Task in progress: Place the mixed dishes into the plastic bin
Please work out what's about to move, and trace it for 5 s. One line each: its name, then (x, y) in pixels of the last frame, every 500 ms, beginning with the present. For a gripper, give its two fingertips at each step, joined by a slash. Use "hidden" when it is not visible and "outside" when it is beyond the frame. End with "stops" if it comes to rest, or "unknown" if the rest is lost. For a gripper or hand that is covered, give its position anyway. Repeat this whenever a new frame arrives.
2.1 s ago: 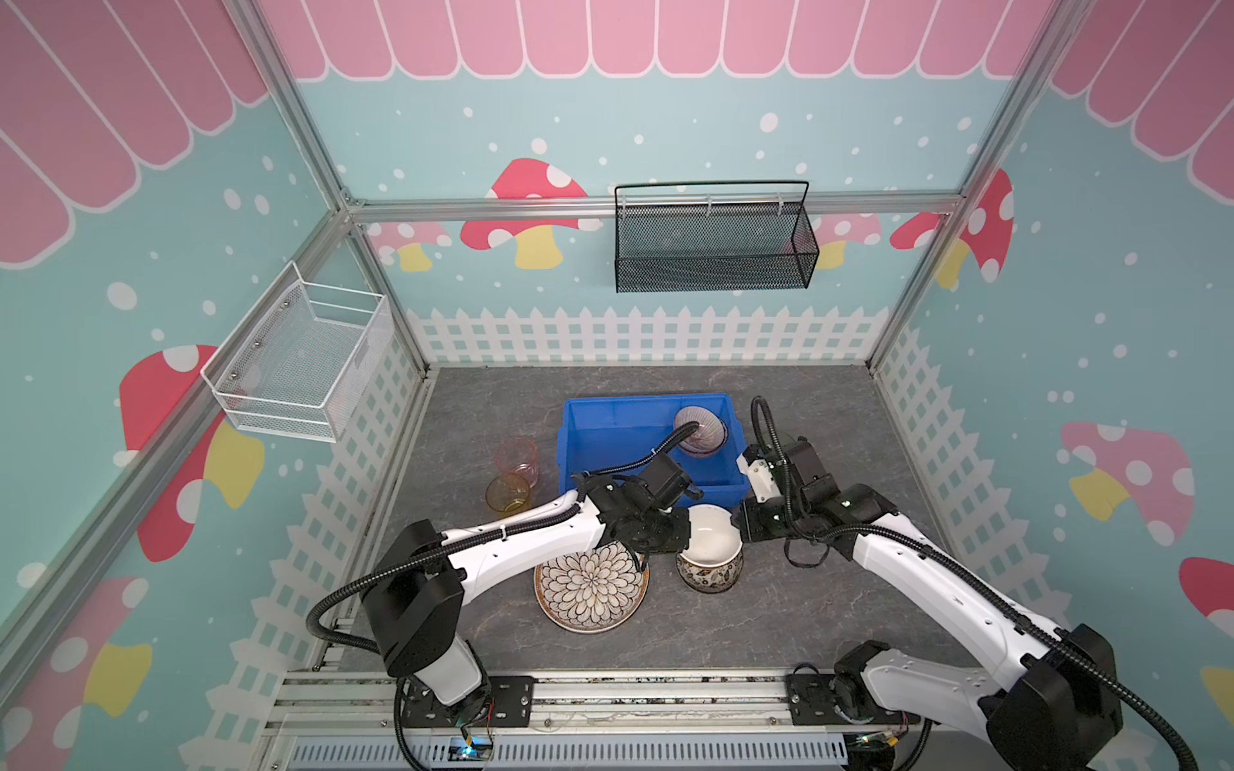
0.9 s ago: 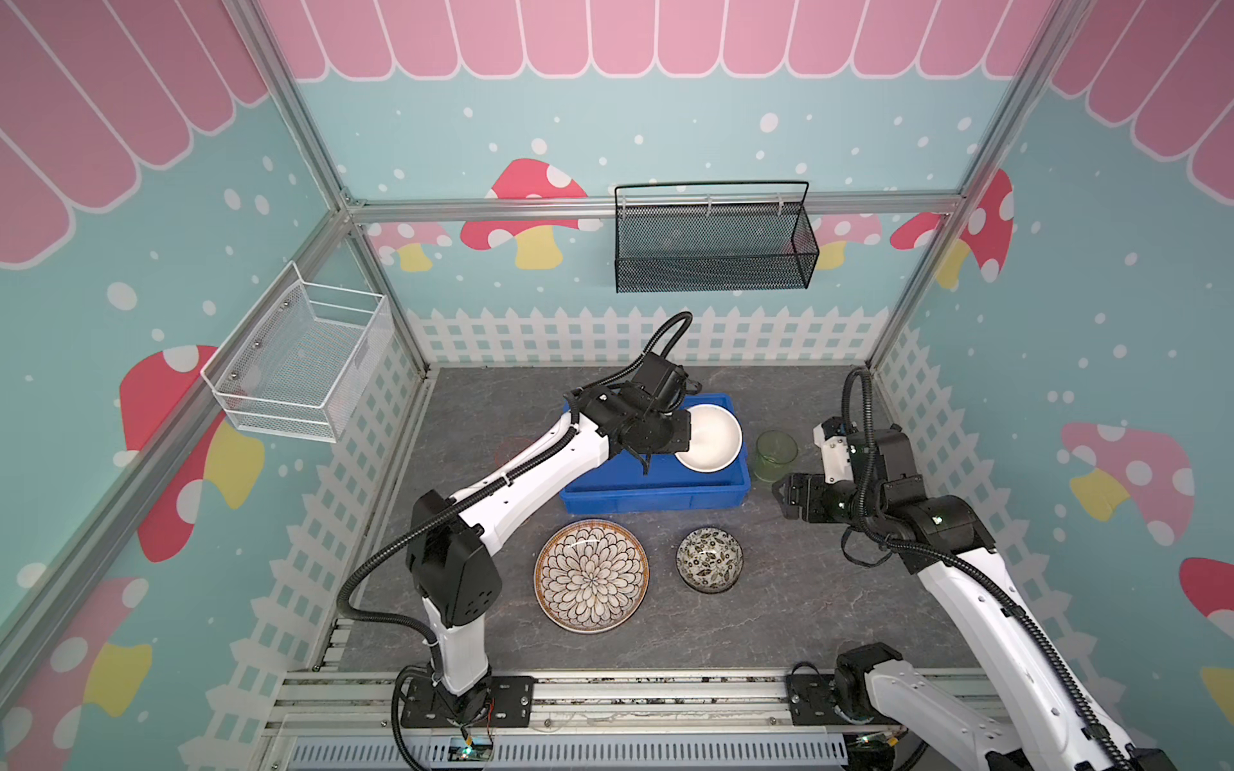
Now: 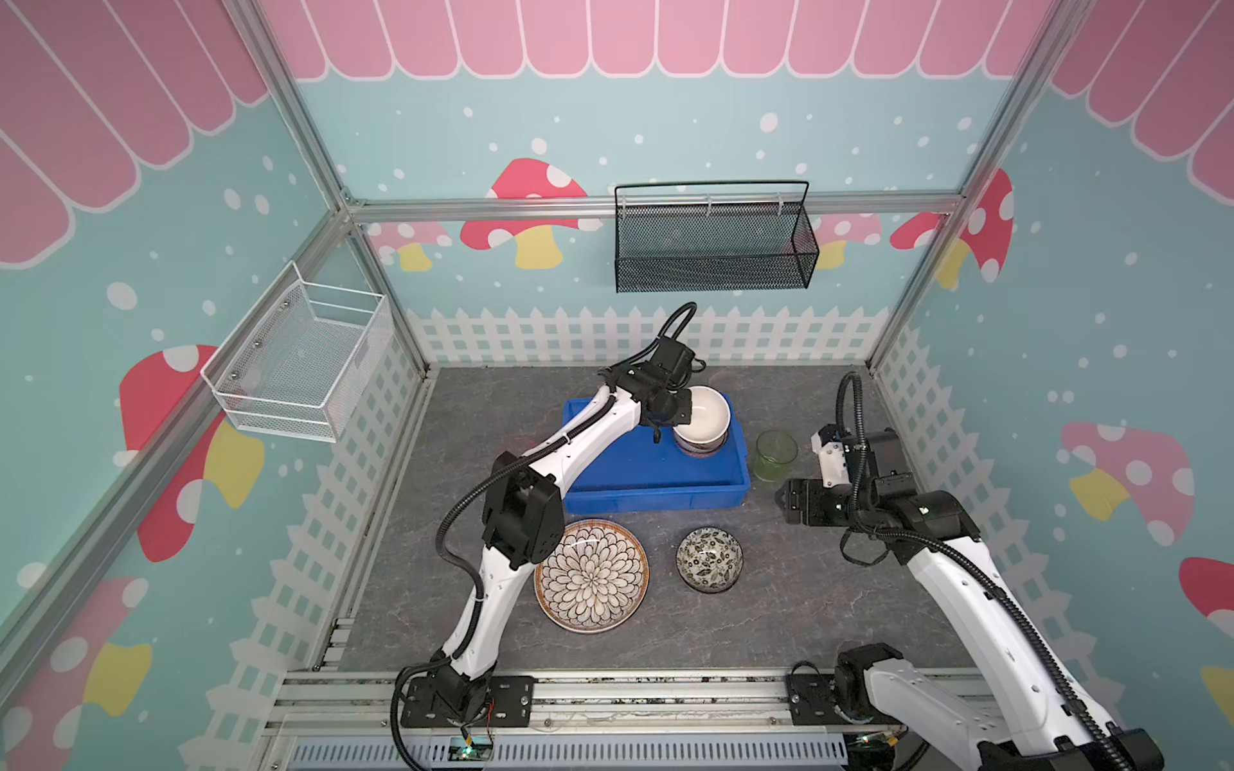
robot's left gripper: (674, 414)/(674, 414) (673, 419)/(673, 419) (677, 422)/(678, 422) (680, 422)/(681, 422) (677, 421)/(683, 421) (673, 422)/(690, 421) (667, 414)/(706, 411) (644, 398)/(690, 394) (614, 429)/(661, 421) (602, 448)/(649, 442) (602, 448)/(649, 444)
robot's right gripper: (778, 497)/(824, 497) (779, 500)/(824, 500) (778, 499)/(823, 500) (779, 501)/(823, 502) (779, 501)/(823, 502) (777, 501)/(821, 502) (775, 502)/(818, 502) (762, 522)/(796, 524) (731, 541)/(759, 539) (728, 550)/(746, 548) (728, 553)/(738, 551)

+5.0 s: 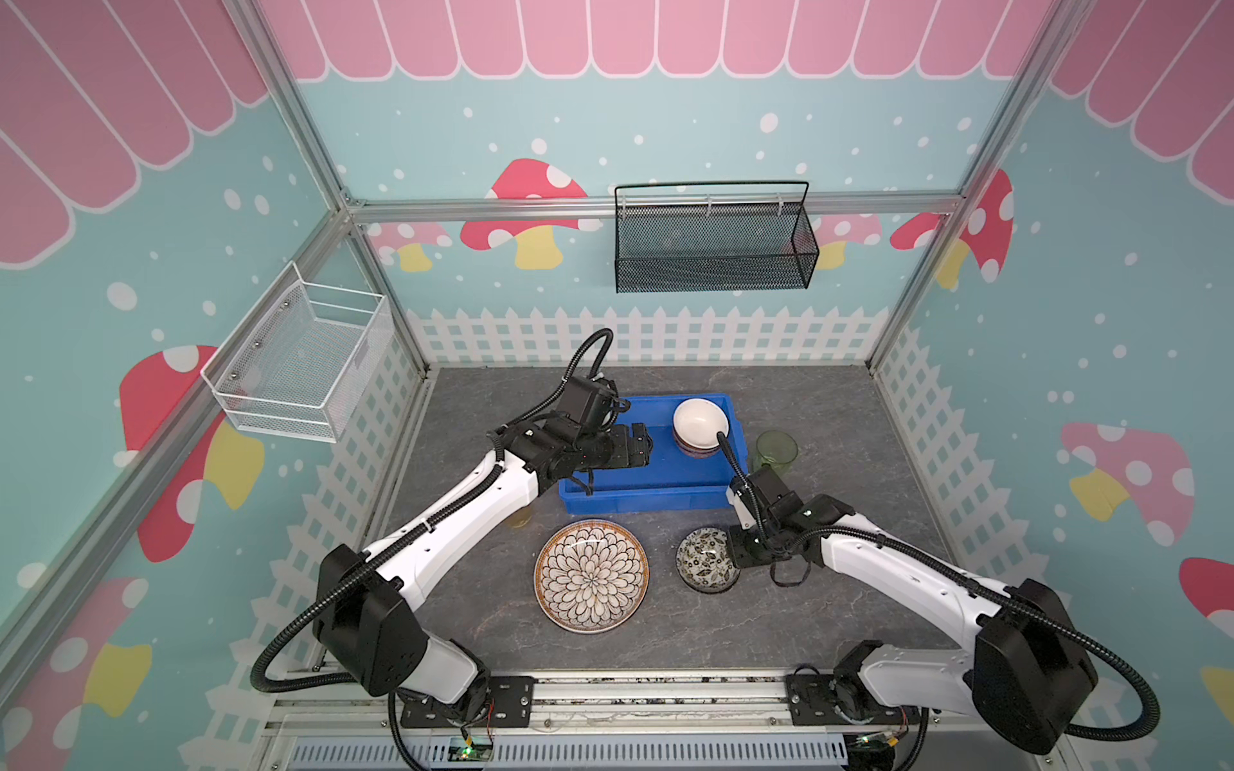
black and white patterned bowl: (708, 559) (706, 558) (703, 550) (690, 533) (672, 515) (662, 503) (659, 499) (659, 499) (658, 500) (657, 501) (670, 480)
robot's left gripper: (602, 448)/(649, 444) (603, 449)/(650, 445) (600, 448)/(647, 444) (587, 477)/(635, 472) (591, 495)/(639, 487) (602, 500)/(642, 494) (614, 502)/(637, 499) (624, 503)/(636, 502) (631, 503)/(632, 503) (631, 504)/(631, 504) (639, 487)/(639, 487)
robot's right gripper: (728, 553)/(738, 551) (732, 548)/(735, 548) (730, 541)/(733, 541) (718, 522)/(720, 522) (694, 502)/(697, 501) (684, 490)/(686, 489) (680, 487)/(682, 487) (679, 486)/(681, 485) (679, 486)/(681, 485) (677, 481)/(692, 475) (716, 479)/(745, 473)

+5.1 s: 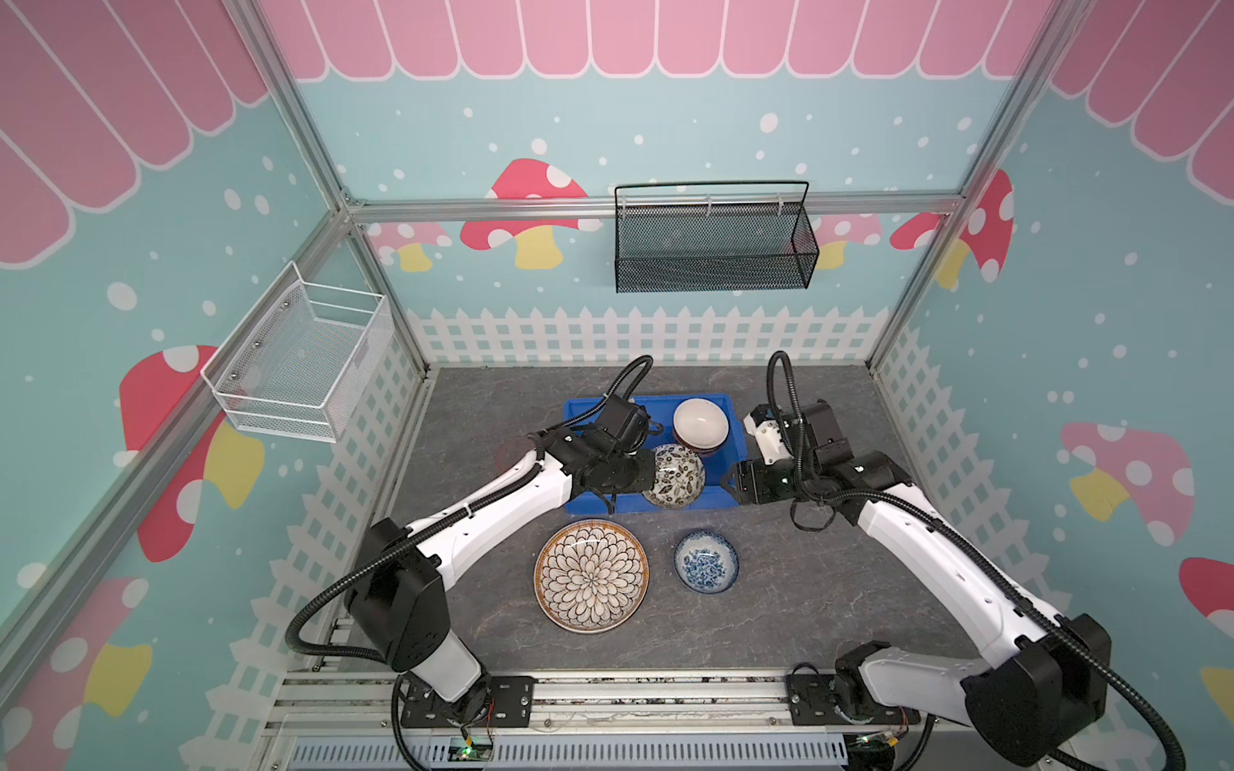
black and white patterned bowl: (673, 474) (700, 428) stops
robot's left gripper: (645, 477)/(645, 477) (675, 426)/(675, 426) (683, 419)/(683, 419) (678, 417)/(679, 417) (679, 418)/(679, 418) (679, 417)/(684, 417) (677, 417)/(688, 417) (673, 417)/(696, 417) (667, 395)/(703, 394) (629, 403)/(675, 398) (605, 431)/(650, 423)
robot's right gripper: (722, 482)/(755, 476) (735, 491)/(780, 486) (744, 490)/(789, 487) (749, 493)/(795, 491) (752, 495)/(798, 493) (752, 497)/(798, 496) (753, 497)/(799, 496) (752, 498)/(797, 497) (744, 501)/(788, 499) (739, 520)/(777, 522) (720, 546)/(753, 546)

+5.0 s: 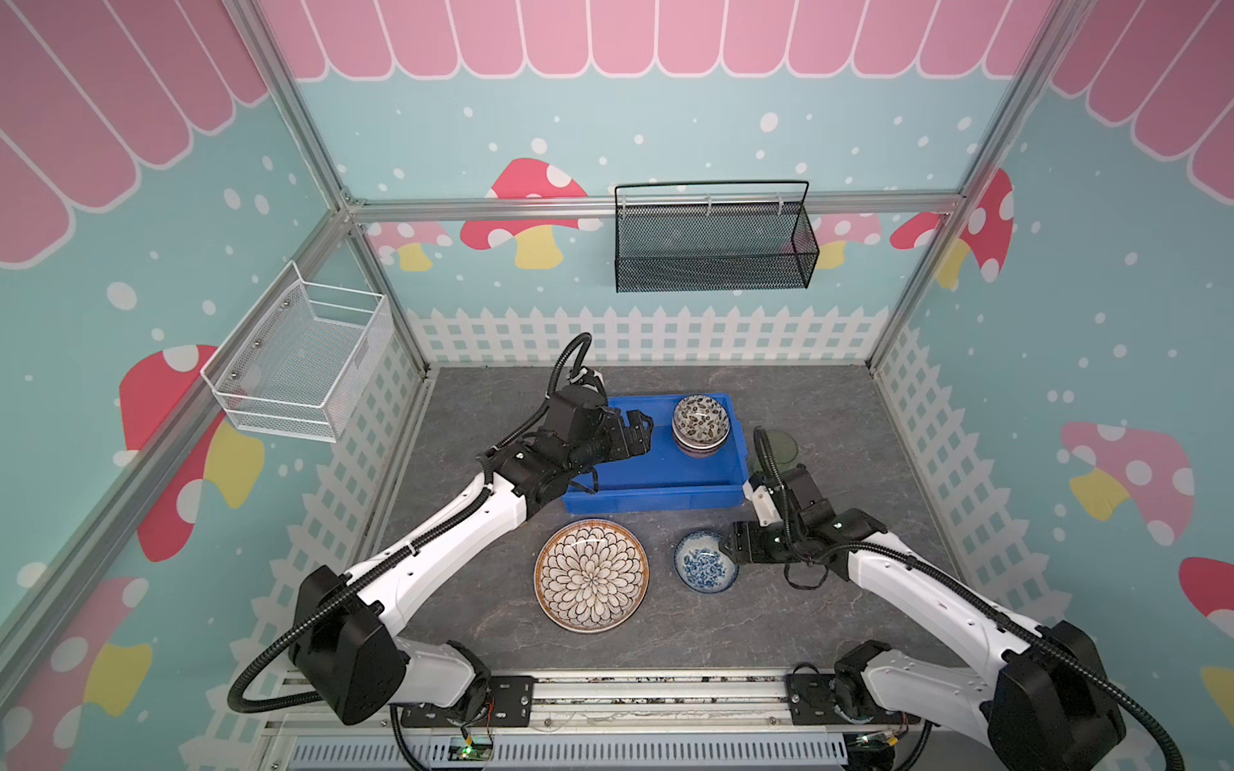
blue floral bowl: (706, 561) (706, 561) (706, 561) (706, 561) (706, 558) (705, 539) (697, 509) (692, 498) (688, 489) stops
robot's left gripper: (605, 431)/(650, 423) (600, 436)/(646, 427) (605, 438)/(650, 430) (604, 438)/(649, 430) (603, 441)/(648, 432) (601, 454)/(646, 443) (610, 471)/(653, 462) (628, 487)/(664, 483) (646, 482)/(664, 480) (656, 486)/(663, 485) (661, 487)/(662, 487)
robot's right gripper: (720, 546)/(753, 546) (716, 551)/(742, 550) (717, 555)/(736, 554) (719, 558)/(730, 557) (726, 559)/(729, 559) (727, 533)/(729, 533) (717, 501)/(720, 501) (710, 482)/(712, 481) stops

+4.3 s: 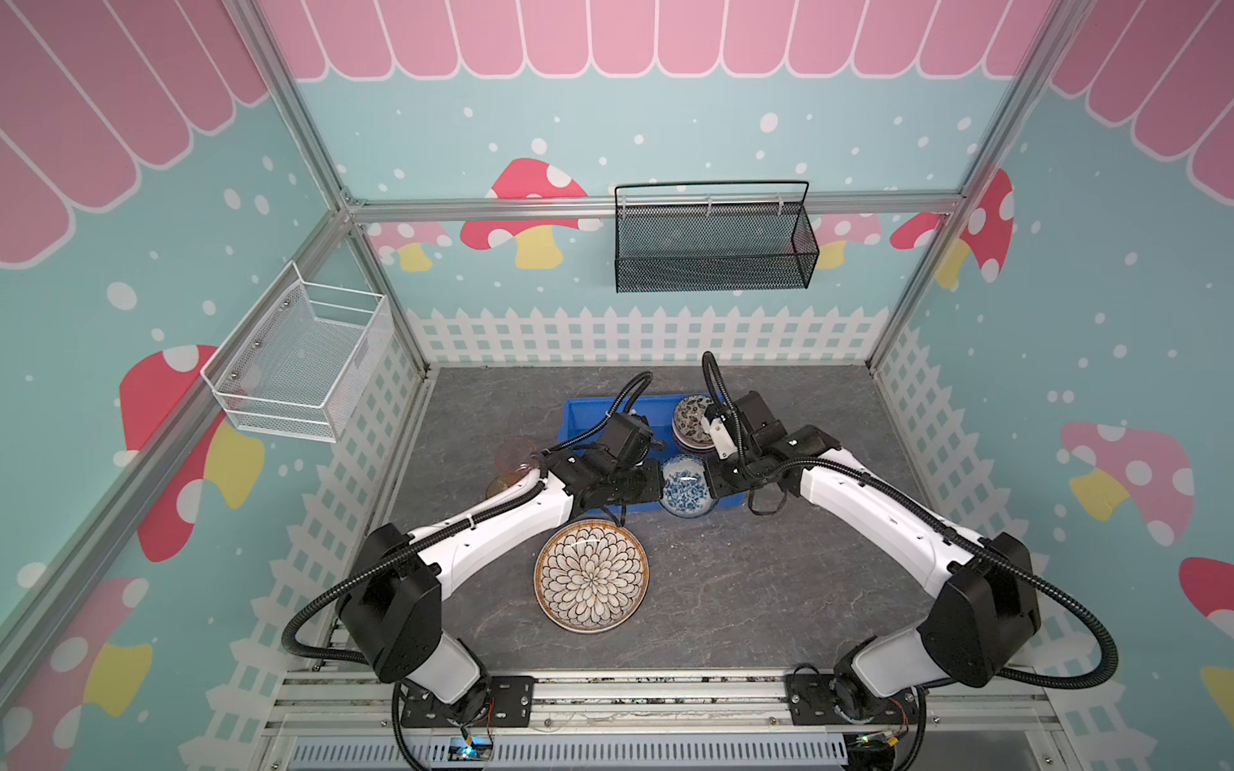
blue floral bowl: (686, 488) (687, 488) (688, 489) (691, 467) (696, 430) (701, 411) stops
robot's left gripper: (653, 485)/(664, 484) (660, 486)/(661, 486) (661, 489)/(661, 489) (663, 485)/(664, 485) (670, 432)/(670, 432) (675, 405)/(675, 405) (675, 414)/(675, 414) (680, 411)/(680, 411) (680, 414)/(681, 414) (677, 409)/(689, 408) (677, 410)/(691, 408)
robot's right gripper: (709, 479)/(712, 478) (709, 477)/(712, 477) (704, 475)/(719, 471) (717, 464)/(747, 458) (769, 481)/(817, 478) (776, 496)/(828, 495) stops

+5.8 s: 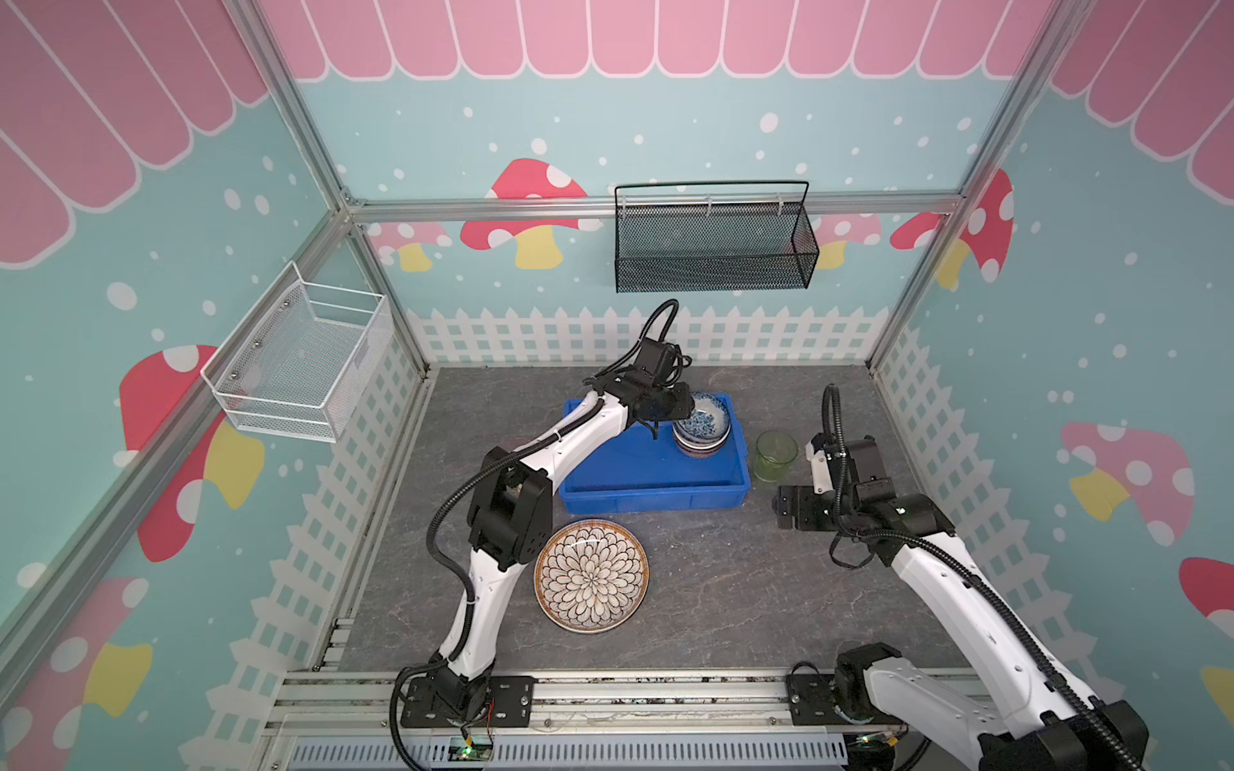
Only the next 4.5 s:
robot's left gripper: (676, 406)/(694, 405) (678, 391)/(696, 389) (683, 403)/(700, 400) (686, 415)/(703, 413) (692, 412)/(708, 409) (689, 411)/(706, 408) (668, 399)/(698, 395) (614, 408)/(661, 407) (574, 417)/(622, 417) (563, 447)/(611, 446)
robot's right gripper: (776, 503)/(826, 504) (776, 503)/(826, 504) (775, 504)/(826, 505) (776, 504)/(826, 505) (776, 505)/(826, 506) (774, 503)/(824, 504) (767, 482)/(816, 482) (797, 443)/(839, 449) (789, 445)/(815, 449) (790, 447)/(808, 450)

